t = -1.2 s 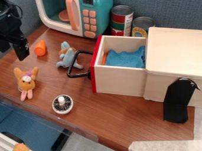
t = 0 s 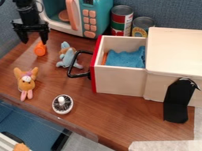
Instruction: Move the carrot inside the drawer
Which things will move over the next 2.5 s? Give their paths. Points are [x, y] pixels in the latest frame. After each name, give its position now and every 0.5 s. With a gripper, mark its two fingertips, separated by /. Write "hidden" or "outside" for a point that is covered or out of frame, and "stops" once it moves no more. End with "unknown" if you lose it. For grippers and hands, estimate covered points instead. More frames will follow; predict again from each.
orange toy carrot: [40, 49] [40, 49] [39, 47] [51, 33] [80, 34] [105, 40]
black robot gripper: [25, 42]/[45, 43] [28, 49]/[47, 49] [31, 49]/[47, 50] [44, 33]/[60, 36] [74, 35]/[89, 40] [100, 42]/[113, 48]

